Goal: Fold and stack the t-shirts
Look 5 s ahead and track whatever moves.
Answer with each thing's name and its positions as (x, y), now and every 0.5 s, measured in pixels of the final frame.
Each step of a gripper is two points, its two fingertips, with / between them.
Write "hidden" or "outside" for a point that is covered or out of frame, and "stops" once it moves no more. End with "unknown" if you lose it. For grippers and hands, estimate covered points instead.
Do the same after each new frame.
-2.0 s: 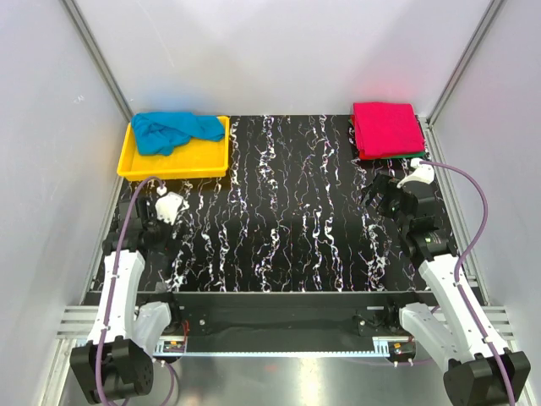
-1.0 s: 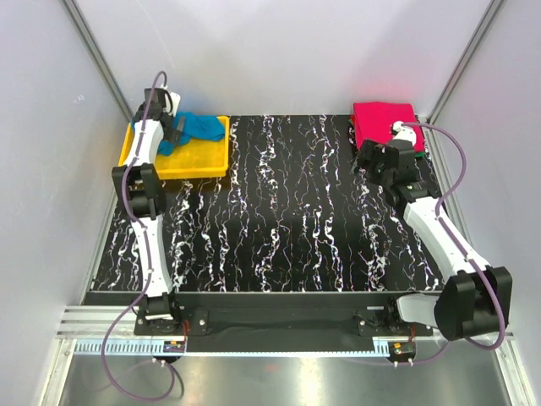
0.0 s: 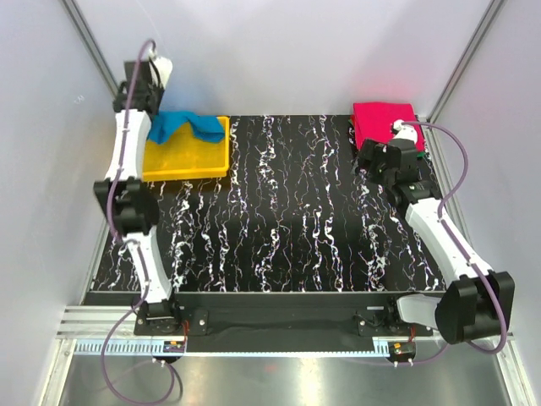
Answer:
blue t-shirt: (173, 123) (213, 172) (251, 244) (252, 249) (251, 248) (250, 247) (250, 247) (270, 139) (277, 150) (323, 186) (330, 191)
robot's left gripper: (148, 105)/(148, 105) (196, 107)/(196, 108) (234, 181)/(234, 182) (223, 183)/(223, 183) (217, 179)/(217, 179) (215, 179)/(215, 179) (215, 179)/(215, 179) (219, 70)/(219, 70) (223, 124)/(223, 124) (296, 183)/(300, 202) (265, 171)/(277, 194)
robot's right gripper: (354, 163)/(381, 170) (352, 156)/(379, 158) (336, 167)/(356, 168) (279, 219)/(297, 216) (270, 225)/(279, 224) (266, 226)/(275, 226) (271, 226)/(271, 226) (340, 81)/(340, 81) (336, 127)/(336, 127) (381, 152)/(385, 153) (400, 164)/(417, 177)

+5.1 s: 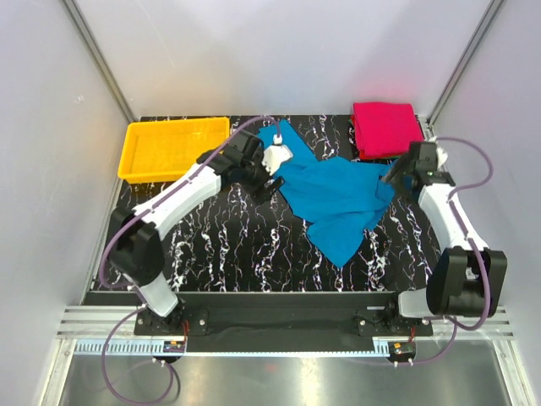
blue t-shirt: (331, 191) (331, 191) (322, 175) (307, 151) (324, 198) (333, 200) (334, 200) (324, 182) (306, 145) (307, 145) (295, 202)
robot's left gripper: (257, 179)/(271, 199) (236, 182)/(254, 201) (210, 173)/(231, 190) (186, 161)/(211, 179) (249, 192)/(261, 211) (272, 197)/(282, 213) (283, 203)/(286, 207) (274, 193)/(274, 193) (201, 69)/(201, 69) (213, 166)/(213, 166) (226, 266)/(226, 266)
robot's right gripper: (385, 182)/(401, 194) (351, 237)/(362, 245) (326, 172)/(326, 172) (326, 95)/(326, 95) (378, 157)/(378, 157) (378, 162)/(378, 162) (380, 160)/(380, 160) (383, 156)/(383, 156) (401, 33)/(401, 33) (401, 145)/(401, 145) (381, 231)/(381, 231)

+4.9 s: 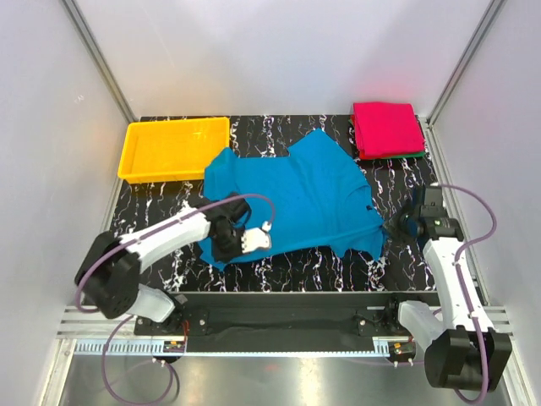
blue t-shirt: (295, 201) (295, 205) (296, 206) (296, 206) (297, 204) (305, 193) (303, 213) (297, 102) (301, 114) (307, 203) (305, 226)
robot's left gripper: (227, 262)/(227, 262) (220, 245)/(223, 267) (201, 256)/(207, 276) (203, 247)/(210, 267) (210, 259)/(210, 259) (162, 204)/(162, 204) (155, 159)/(155, 159) (147, 60)/(147, 60) (170, 136)/(170, 136) (196, 256)/(196, 256) (197, 259)/(197, 259)
robot's right gripper: (383, 228)/(383, 228) (380, 234)/(380, 234) (378, 230)/(378, 230) (378, 230)/(378, 230) (379, 232)/(379, 232) (437, 172)/(437, 172) (424, 137)/(424, 137) (433, 12)/(433, 12) (426, 119)/(426, 119) (394, 237)/(394, 237) (381, 249)/(381, 249)

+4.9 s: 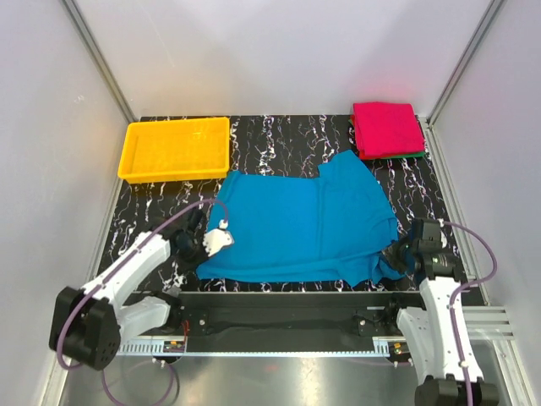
robot's left gripper: (194, 269)/(194, 269) (204, 239)/(204, 239) (202, 222)/(212, 236) (210, 233)/(216, 245) (215, 250)/(215, 253) (217, 270)/(217, 270) (203, 245)/(206, 269) (196, 196)/(208, 207) (199, 182)/(214, 192) (203, 186)/(214, 194) (213, 194)/(213, 194)
robot's right gripper: (380, 254)/(380, 254) (387, 239)/(387, 239) (382, 226)/(398, 242) (396, 232)/(413, 254) (392, 250)/(399, 260) (397, 256)/(397, 256) (405, 230)/(418, 255) (381, 161)/(402, 172) (362, 169)/(378, 174) (351, 177)/(365, 180) (360, 182)/(360, 182)

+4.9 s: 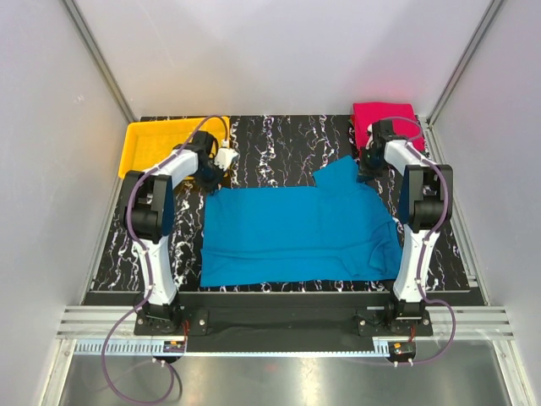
blue t-shirt: (307, 231) (304, 233) (305, 248) (305, 249) (307, 234) (310, 245) (311, 250) stops
robot's left gripper: (213, 194)/(213, 194) (206, 191)/(206, 191) (200, 217)/(200, 217) (201, 226)/(201, 226) (206, 188)/(206, 188) (210, 230)/(210, 230) (210, 233)/(213, 241) (222, 224)/(226, 233) (225, 238)/(225, 238) (217, 245)/(217, 245) (216, 248)/(216, 248)
robot's right gripper: (358, 181)/(358, 181) (372, 180)/(372, 180) (376, 226)/(376, 226) (379, 233)/(379, 233) (382, 177)/(382, 177) (394, 227)/(394, 227) (384, 233)/(400, 243) (391, 231)/(394, 233) (392, 238)/(392, 238) (391, 246)/(391, 246) (391, 255)/(391, 255)

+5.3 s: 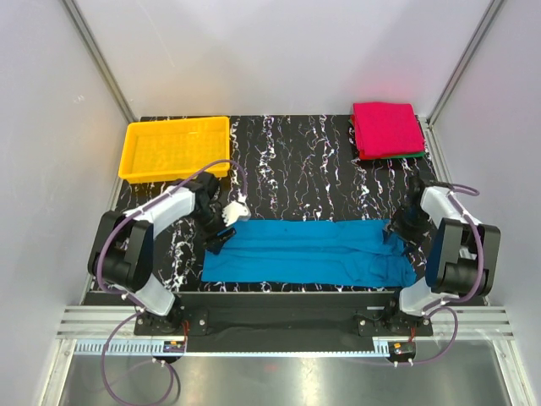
blue t-shirt: (308, 252) (308, 252) (307, 251) (301, 245) (288, 228) (280, 217) (277, 209) (278, 208) (278, 208) (282, 207) (287, 206)
robot's left gripper: (214, 240)/(218, 253) (213, 211)/(221, 223) (214, 222)/(218, 228) (212, 248)/(215, 265) (203, 241)/(208, 263) (204, 232)/(215, 250) (217, 229)/(230, 246) (223, 242)/(233, 258) (238, 250)/(244, 266) (254, 253)/(259, 269) (236, 235)/(239, 258)
robot's right gripper: (386, 243)/(402, 254) (394, 243)/(408, 261) (391, 254)/(392, 255) (376, 213)/(377, 213) (343, 174)/(344, 174) (320, 147)/(320, 147) (294, 138)/(313, 132) (318, 122)/(332, 125) (316, 142)/(316, 142) (309, 130)/(315, 136) (343, 111)/(364, 124)

